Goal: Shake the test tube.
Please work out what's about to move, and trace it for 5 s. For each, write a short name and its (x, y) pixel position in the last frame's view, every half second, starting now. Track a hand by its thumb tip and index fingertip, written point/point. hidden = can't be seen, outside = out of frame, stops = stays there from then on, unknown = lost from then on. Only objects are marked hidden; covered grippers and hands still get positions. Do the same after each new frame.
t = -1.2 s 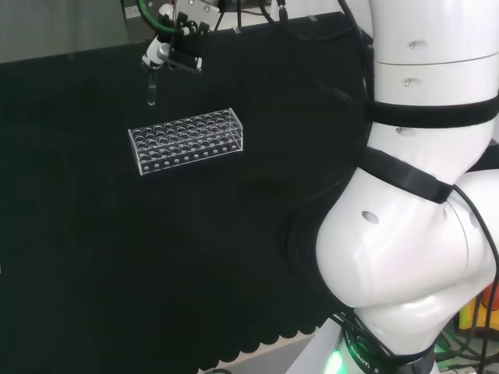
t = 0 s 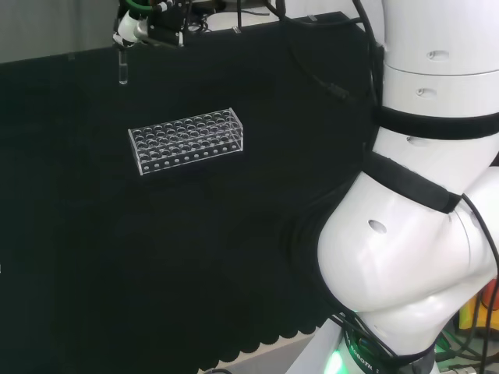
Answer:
clear glass test tube: (122, 65) (183, 61) (239, 55) (248, 53) (201, 61) (152, 68) (203, 63) (194, 65) (184, 67) (174, 69) (205, 64)
robot hand: (120, 43)/(127, 43) (179, 40)/(187, 40) (233, 34)/(240, 34) (242, 32)/(250, 32) (196, 40)/(203, 40) (147, 47)/(154, 47) (197, 41)/(205, 41) (187, 43)/(195, 43) (177, 45)/(185, 45) (167, 48)/(175, 48) (197, 42)/(205, 42)

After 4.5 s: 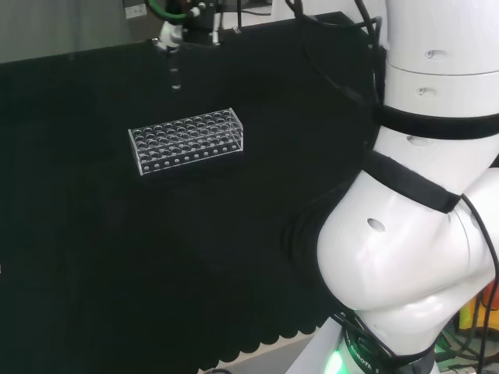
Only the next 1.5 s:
clear glass test tube: (174, 69) (205, 64) (236, 59) (254, 56)
robot hand: (167, 48)/(175, 48) (197, 42)/(205, 42) (227, 37)/(235, 37) (245, 34)/(253, 34)

